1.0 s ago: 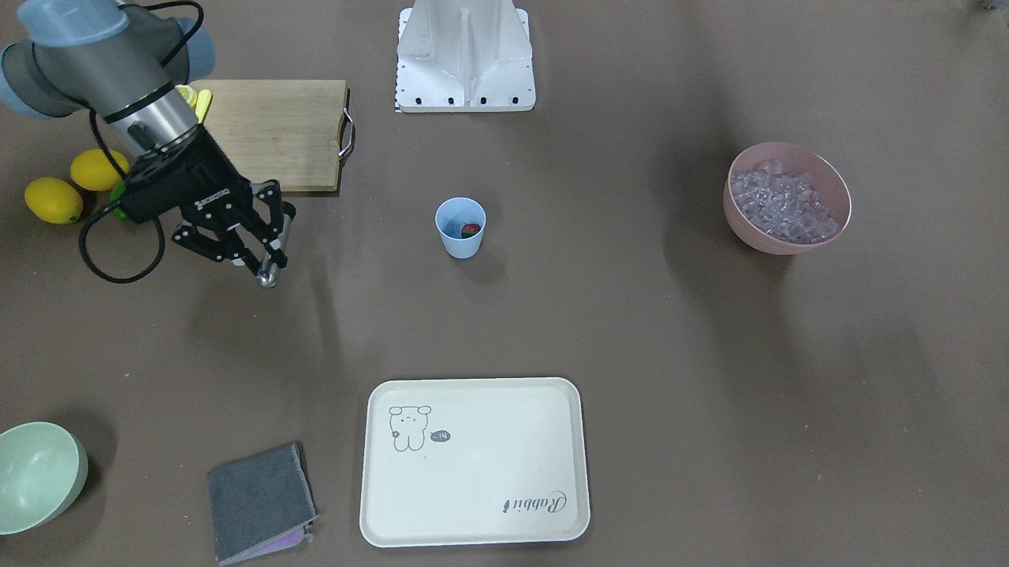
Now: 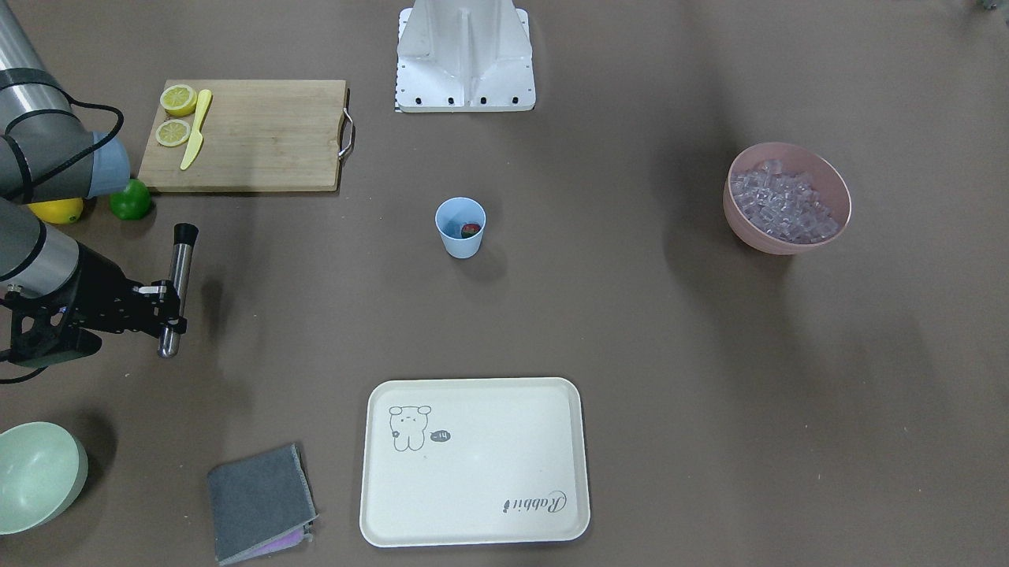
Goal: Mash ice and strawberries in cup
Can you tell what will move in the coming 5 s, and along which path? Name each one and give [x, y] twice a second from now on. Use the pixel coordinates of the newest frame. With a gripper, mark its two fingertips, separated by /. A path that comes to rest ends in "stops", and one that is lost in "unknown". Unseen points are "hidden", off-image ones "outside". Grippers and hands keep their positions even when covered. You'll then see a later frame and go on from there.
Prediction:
robot's right gripper: [183, 329]/[166, 333] [181, 324]/[166, 328] [177, 327]/[161, 330] [170, 330]/[154, 332] [168, 334]/[135, 340] [113, 343]/[58, 351] outside outside outside outside outside

